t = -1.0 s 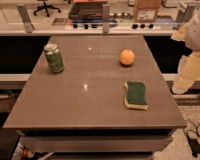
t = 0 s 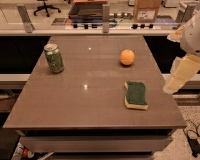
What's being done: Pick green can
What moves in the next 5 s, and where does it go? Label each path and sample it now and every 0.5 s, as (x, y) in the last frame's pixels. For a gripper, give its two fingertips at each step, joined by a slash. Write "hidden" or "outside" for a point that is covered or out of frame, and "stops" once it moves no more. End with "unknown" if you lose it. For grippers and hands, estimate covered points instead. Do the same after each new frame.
robot gripper: (167, 91)/(168, 38) (152, 84)/(158, 35) (137, 78)/(147, 33) (124, 75)/(137, 32) (111, 72)/(127, 30) (98, 68)/(115, 28) (90, 64)/(105, 26) (85, 63)/(99, 25) (79, 62)/(92, 27) (70, 64)/(84, 29) (63, 67)/(78, 34)

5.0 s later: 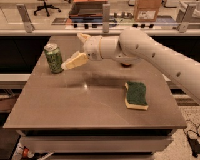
green soda can: (54, 58) (54, 58) (54, 58) (54, 58) (53, 59) (52, 59) (52, 60) (51, 58) (52, 52) (53, 46) (53, 40)
robot gripper: (63, 67)/(78, 34) (59, 68)/(74, 38) (53, 68)/(67, 41) (47, 68)/(60, 44) (45, 62)/(54, 49) (45, 62)/(53, 49) (44, 62)/(52, 49) (44, 60)/(52, 47) (44, 54)/(52, 42) (45, 48)/(54, 35) (45, 42)/(54, 29)

